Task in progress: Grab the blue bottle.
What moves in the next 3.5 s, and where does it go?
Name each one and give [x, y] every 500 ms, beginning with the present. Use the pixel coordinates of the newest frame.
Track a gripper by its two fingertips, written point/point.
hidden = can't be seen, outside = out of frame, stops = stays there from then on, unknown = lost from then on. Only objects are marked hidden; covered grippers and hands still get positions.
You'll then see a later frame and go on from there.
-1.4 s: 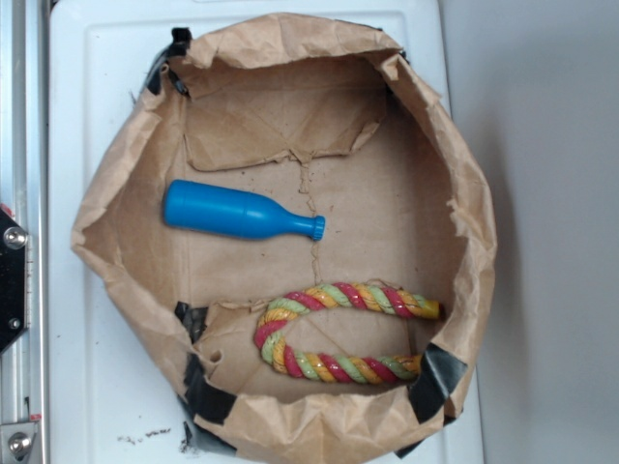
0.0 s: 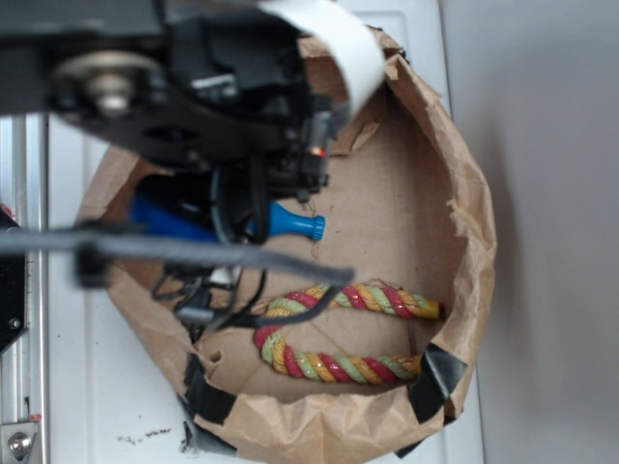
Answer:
blue plastic bottle: [240, 212] [240, 212] [240, 212] [240, 212] [240, 212] [235, 205] [233, 199] [255, 193]
black robot gripper: [189, 290]/[198, 169] [230, 250]/[254, 145] [238, 242]/[265, 140] [202, 259]/[222, 156] [205, 266]/[222, 164] [218, 235]/[229, 177] [217, 229]/[226, 171] [246, 228]/[252, 163]

